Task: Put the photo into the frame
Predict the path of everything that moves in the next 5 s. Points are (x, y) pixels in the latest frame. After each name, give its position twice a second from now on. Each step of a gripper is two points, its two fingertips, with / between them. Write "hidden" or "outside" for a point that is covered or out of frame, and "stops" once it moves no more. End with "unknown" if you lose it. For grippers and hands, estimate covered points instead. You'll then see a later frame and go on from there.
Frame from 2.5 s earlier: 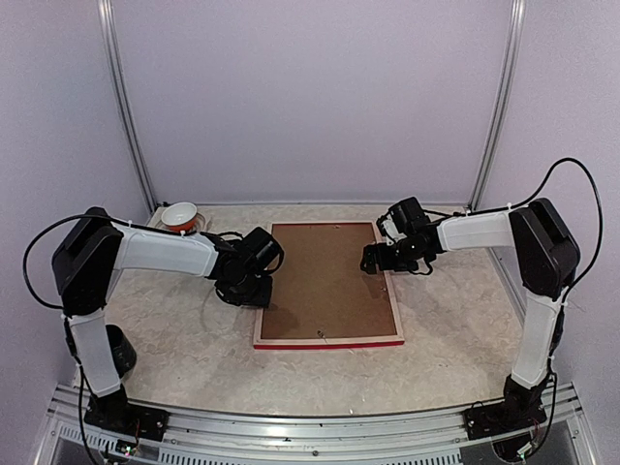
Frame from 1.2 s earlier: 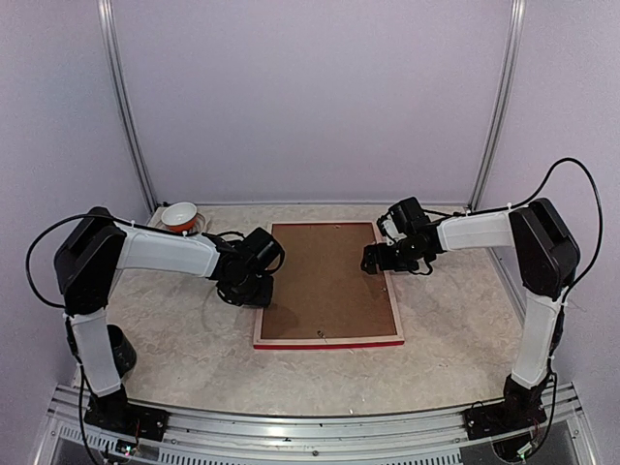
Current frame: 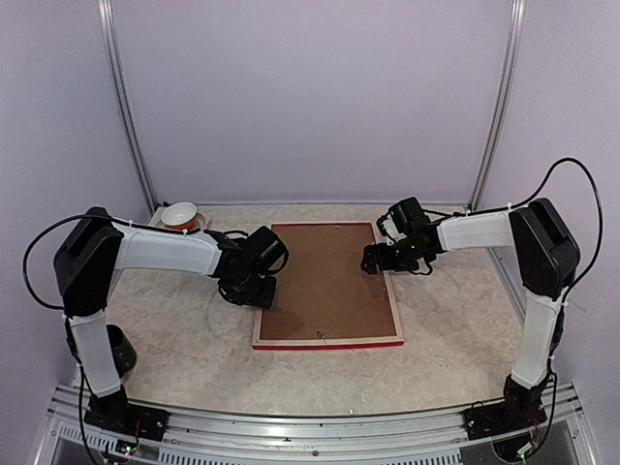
robot's left gripper: (253, 300)/(268, 302) (252, 302)/(268, 304) (255, 303)/(267, 305) (257, 304)/(267, 305) (258, 303)/(264, 304) (258, 303)/(263, 303) (236, 286)/(251, 285) (234, 281)/(256, 279) (226, 291)/(258, 289) (216, 305)/(253, 303) (217, 320)/(254, 322)
robot's right gripper: (362, 267)/(392, 265) (362, 267)/(392, 265) (362, 267)/(392, 265) (363, 267)/(393, 266) (363, 267)/(393, 265) (363, 267)/(393, 265) (363, 267)/(394, 265) (368, 259)/(400, 256) (386, 232)/(417, 234) (376, 214)/(407, 215) (371, 220)/(398, 219)

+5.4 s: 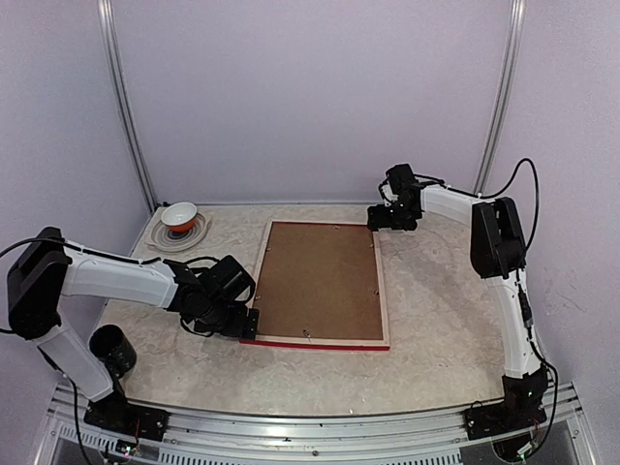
robot's left gripper: (219, 328)/(256, 331) (217, 325)/(253, 329) (213, 321)/(248, 323) (211, 305)/(244, 304) (208, 274)/(242, 267) (212, 303)/(244, 301) (212, 320)/(241, 320) (222, 321)/(250, 322) (214, 314)/(244, 313) (212, 306)/(242, 302) (215, 301)/(245, 297)
robot's right gripper: (370, 227)/(396, 226) (373, 235)/(399, 233) (374, 234)/(402, 232) (389, 240)/(418, 237) (399, 235)/(431, 233) (392, 211)/(420, 212) (386, 223)/(412, 224) (384, 238)/(409, 239) (387, 245)/(412, 248) (391, 259)/(417, 263) (389, 266)/(416, 269)

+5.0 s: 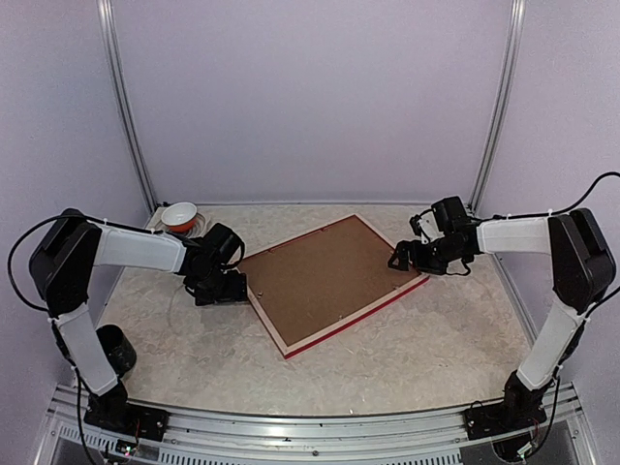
robot's right gripper: (389, 264)/(416, 268) (394, 245)/(423, 248) (388, 254)/(416, 258) (389, 268)/(415, 272) (389, 280)/(417, 283) (388, 272)/(417, 274) (386, 257)/(413, 256) (391, 267)/(412, 266) stops

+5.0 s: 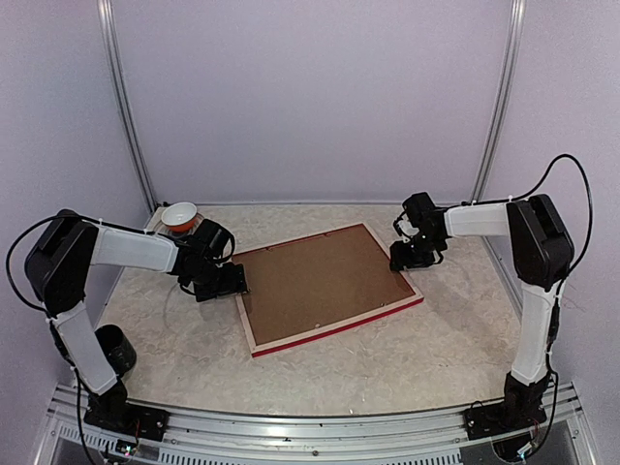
robot's left gripper: (218, 296)/(246, 287) (218, 296)/(246, 287) (218, 296)/(246, 287) (218, 296)/(246, 287) (218, 295)/(246, 287) (211, 274)/(240, 263) (203, 291)/(231, 281) (204, 299)/(233, 291) (207, 294)/(235, 285) (215, 286)/(243, 277) (218, 283)/(246, 273)
robot's right gripper: (392, 267)/(408, 266) (392, 268)/(409, 265) (392, 268)/(409, 265) (393, 267)/(405, 265) (392, 267)/(400, 265) (380, 258)/(403, 256) (385, 253)/(408, 253) (381, 260)/(403, 262) (379, 268)/(400, 272) (379, 281)/(401, 284) (387, 266)/(413, 270)

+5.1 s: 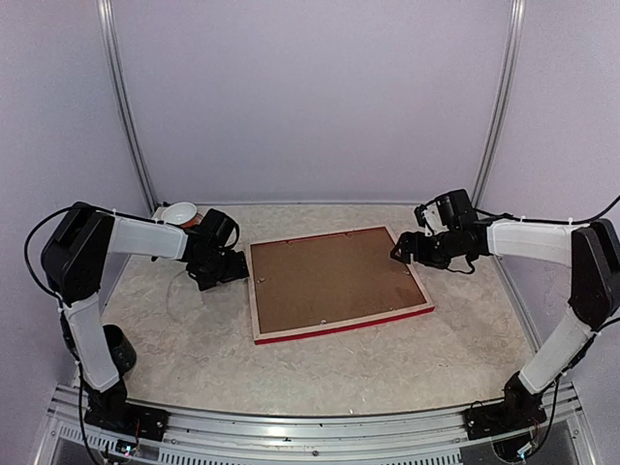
robot's left gripper: (217, 284)/(245, 274) (215, 286)/(243, 276) (227, 283)/(253, 270) (243, 284)/(267, 270) (240, 279)/(266, 267) (233, 280)/(260, 272) (233, 279)/(259, 273) (236, 278)/(259, 272) (240, 277)/(258, 272) (244, 275)/(257, 271) (245, 273)/(255, 270)
robot's right gripper: (393, 255)/(418, 260) (399, 262)/(424, 269) (393, 265)/(415, 272) (392, 275)/(412, 283) (395, 278)/(416, 285) (394, 272)/(416, 279) stops

